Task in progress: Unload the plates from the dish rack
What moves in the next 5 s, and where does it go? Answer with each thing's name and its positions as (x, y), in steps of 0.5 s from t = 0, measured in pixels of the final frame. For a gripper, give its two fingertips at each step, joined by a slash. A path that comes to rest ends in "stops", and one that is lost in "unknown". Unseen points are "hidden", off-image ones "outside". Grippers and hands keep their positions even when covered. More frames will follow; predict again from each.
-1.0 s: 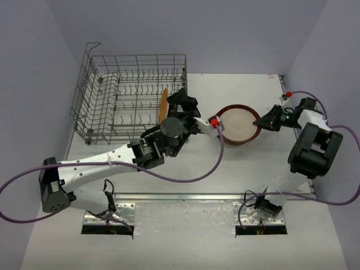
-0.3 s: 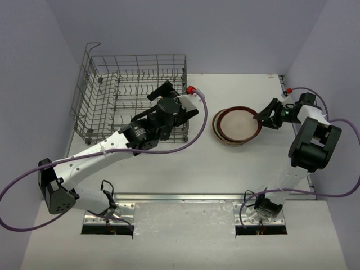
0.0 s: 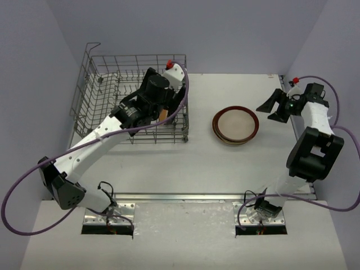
orange woven plate: (164, 106) (163, 106) (163, 105) hidden (190, 127) (195, 126) (203, 125) (224, 116) (234, 119) (239, 123) (235, 124)
robot's left gripper: (155, 84)/(173, 96) (163, 98)/(176, 105) (166, 107)/(167, 107) (165, 91)/(165, 91) (187, 130)/(187, 130) (195, 135)/(195, 135) (197, 133)/(197, 133) (183, 96)/(189, 117) (151, 87)/(167, 105) (159, 99)/(176, 114) (168, 98)/(184, 106)
robot's right gripper: (257, 109)/(267, 116) (262, 101)/(277, 106) (262, 103)/(277, 107) (259, 103)/(273, 108) (245, 102)/(251, 108) (219, 118)/(223, 122) (215, 122)/(215, 122) (240, 112)/(240, 112) (248, 120)/(248, 120) (252, 120)/(253, 120) (252, 114)/(264, 118)

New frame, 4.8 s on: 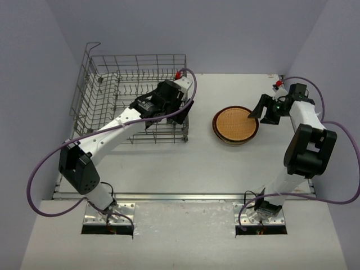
small black plate: (172, 108) (172, 108) (171, 108) (171, 108) hidden hidden (194, 132) (199, 131) (208, 127) (233, 116) (236, 120)
robot's left gripper: (165, 103)/(182, 114) (171, 99)/(184, 103) (169, 100)/(178, 102) (176, 104)/(177, 104) (177, 93)/(177, 94) (185, 98)/(185, 99) (192, 143)/(192, 144) (200, 143)/(199, 143) (204, 130)/(198, 146) (154, 70)/(173, 88) (110, 84)/(135, 92)
robot's right gripper: (250, 117)/(260, 121) (257, 105)/(272, 108) (258, 104)/(274, 107) (257, 104)/(274, 108) (256, 102)/(272, 106) (250, 98)/(261, 102) (220, 130)/(226, 133) (215, 135)/(216, 136) (218, 132)/(218, 132) (245, 121)/(245, 121) (243, 118)/(255, 122)

